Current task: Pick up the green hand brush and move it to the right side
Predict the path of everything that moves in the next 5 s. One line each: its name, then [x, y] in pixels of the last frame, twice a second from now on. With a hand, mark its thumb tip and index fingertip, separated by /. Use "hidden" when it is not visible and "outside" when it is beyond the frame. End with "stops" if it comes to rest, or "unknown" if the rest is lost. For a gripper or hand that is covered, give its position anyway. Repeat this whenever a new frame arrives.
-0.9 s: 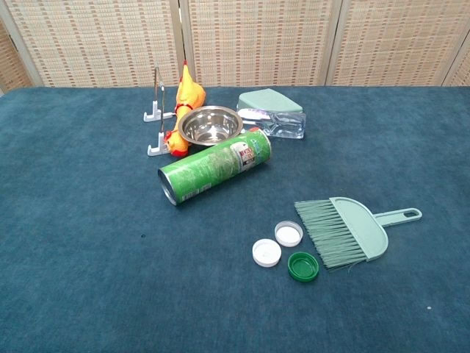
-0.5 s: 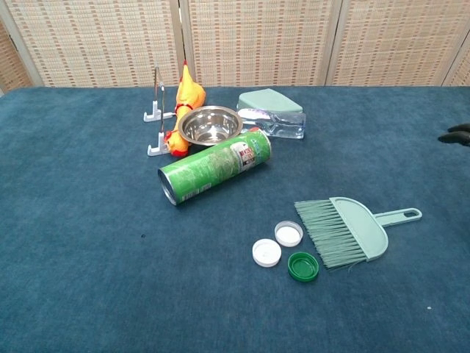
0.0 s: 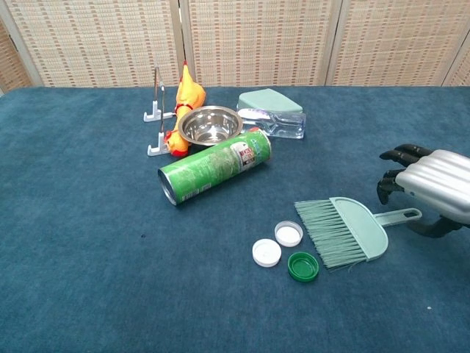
green hand brush: [350, 230] [350, 230] [350, 230] [350, 219] [334, 191] [286, 210] [269, 246] [294, 235] [321, 216] [365, 180] [366, 157]
green bottle cap: [303, 266] [303, 266] [303, 266] [303, 266] [303, 266] [303, 266] [303, 266] hidden hidden [391, 202] [396, 199]
five-fingered robot hand: [408, 224]/[384, 203] [393, 227]/[380, 211] [391, 225]/[382, 210] [392, 213]/[382, 199] [382, 178]/[369, 164] [331, 178]/[314, 167] [296, 206]/[280, 194] [319, 198]/[303, 185] [345, 182]/[329, 170] [389, 149]/[373, 138] [402, 131]/[385, 118]

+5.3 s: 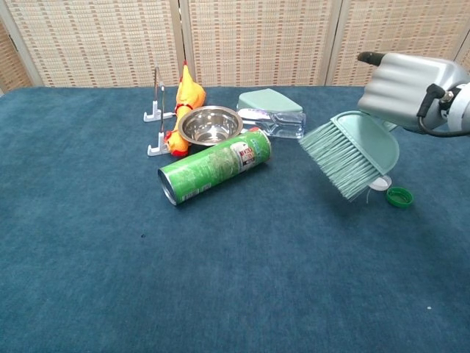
green hand brush: [357, 149] [348, 167] [386, 160] [439, 147] [429, 146] [433, 171] [451, 169] [451, 152] [424, 178] [419, 220] [421, 230]
translucent bottle cap: [379, 181] [379, 181] hidden hidden [445, 168] hidden hidden hidden [445, 168] stops
green bottle cap: [399, 197] [399, 197] [404, 198] [434, 201] [434, 201] hidden hidden [456, 183] stops
five-fingered robot hand: [402, 126]/[383, 113] [382, 136]/[366, 125] [416, 132]/[400, 120] [465, 119]/[452, 107] [463, 120]/[452, 107] [467, 142]/[458, 129] [469, 140]/[468, 128] [469, 126]/[469, 114] [462, 180]/[454, 164] [467, 229]/[452, 211] outside

